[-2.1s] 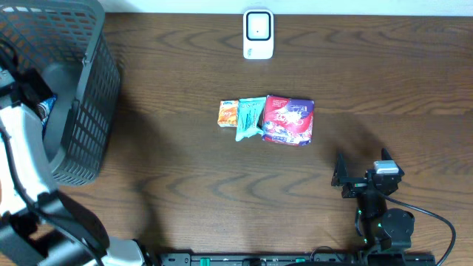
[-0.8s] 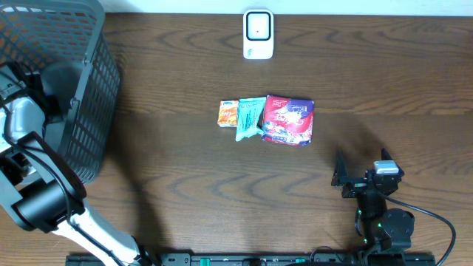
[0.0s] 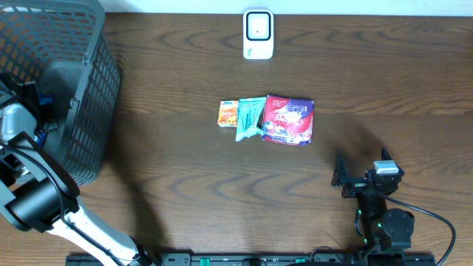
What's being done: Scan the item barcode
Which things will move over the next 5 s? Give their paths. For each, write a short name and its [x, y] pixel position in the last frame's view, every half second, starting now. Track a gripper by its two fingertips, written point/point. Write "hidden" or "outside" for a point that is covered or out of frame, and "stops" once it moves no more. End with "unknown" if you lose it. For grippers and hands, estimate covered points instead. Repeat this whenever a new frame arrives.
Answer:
blue Oreo packet: [41, 120] [13, 94] [63, 31] [170, 62] [205, 99] stops
robot's left gripper: [40, 124]/[43, 123] outside [44, 18]/[46, 17] [170, 63]/[172, 63] [194, 89]/[195, 89] [189, 101]/[207, 96] [167, 78]/[200, 69] [130, 116]/[176, 105] [129, 122]/[174, 111] stops

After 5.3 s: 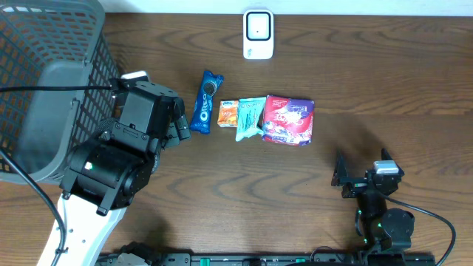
robot's right gripper: [338, 152]/[379, 149] [338, 152]/[379, 149] [338, 152]/[379, 149] [338, 152]/[379, 149] [338, 152]/[379, 149] [338, 152]/[379, 149] [338, 152]/[379, 149] [329, 152]/[367, 144] [324, 181]/[352, 147] [325, 117]/[361, 105] [306, 117]/[335, 120]

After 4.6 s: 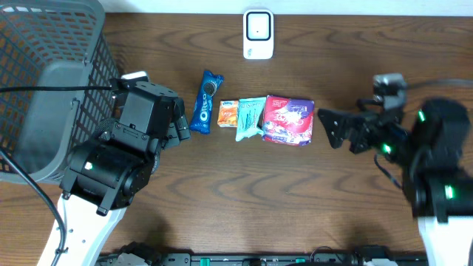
purple and red pack: [288, 120] [288, 120] [288, 120] [290, 120] [344, 105] [369, 108] [347, 110] [323, 112] [319, 114] stops
robot's right gripper: [319, 111]/[353, 103] [309, 118]/[339, 123] [298, 121]/[323, 126] [303, 128]/[303, 128] [359, 112]/[360, 112] [374, 122]/[375, 122] [334, 121]/[344, 121] [292, 108]/[328, 104] [278, 115]/[311, 101] [283, 107]/[286, 106] [299, 135]/[299, 135]

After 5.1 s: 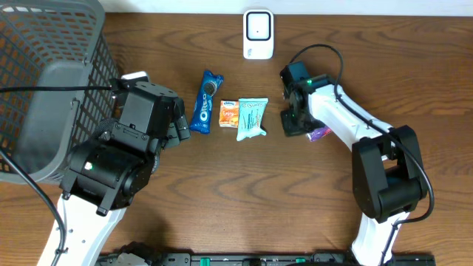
purple and red pack: [319, 114] [328, 107] [340, 105] stops
teal wipes packet: [251, 118] [251, 118] [251, 118] [251, 118] [252, 119] [272, 117] [301, 114] [299, 116] stops
robot's right gripper: [298, 131]/[298, 131] [303, 113]/[305, 113] [303, 107]/[308, 106] [256, 106]/[275, 107] [248, 120]/[266, 122] [262, 124]/[262, 124] [313, 107]/[313, 107] [298, 114]/[303, 113] [272, 123]/[286, 119] [297, 110]/[297, 110] [295, 118]/[295, 118]

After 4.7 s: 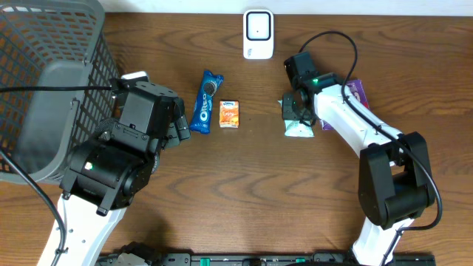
robot's right gripper: [296, 113]/[296, 113] [293, 121]/[293, 121] [306, 100]/[306, 100] [300, 116]/[300, 116] [304, 127]/[304, 127] [298, 134]/[298, 134] [291, 105]/[293, 105] [293, 108]/[294, 108] [297, 110]/[305, 111] [296, 131]/[303, 132] [278, 121]/[292, 126]

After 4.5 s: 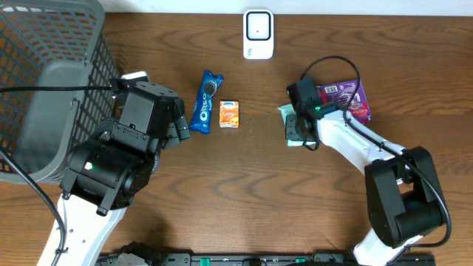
teal wipes packet: [298, 124] [295, 121] [291, 118] [289, 113] [293, 113] [302, 109] [305, 109] stops
robot's right gripper: [296, 131]/[303, 132] [278, 121]/[292, 126] [273, 106]/[290, 111] [278, 125]/[285, 126] [280, 121]/[288, 123] [299, 114]/[308, 117] [304, 114]/[307, 116] [312, 117]/[316, 119] [300, 102]/[308, 107] [314, 99]/[326, 102] [318, 96]/[324, 98]

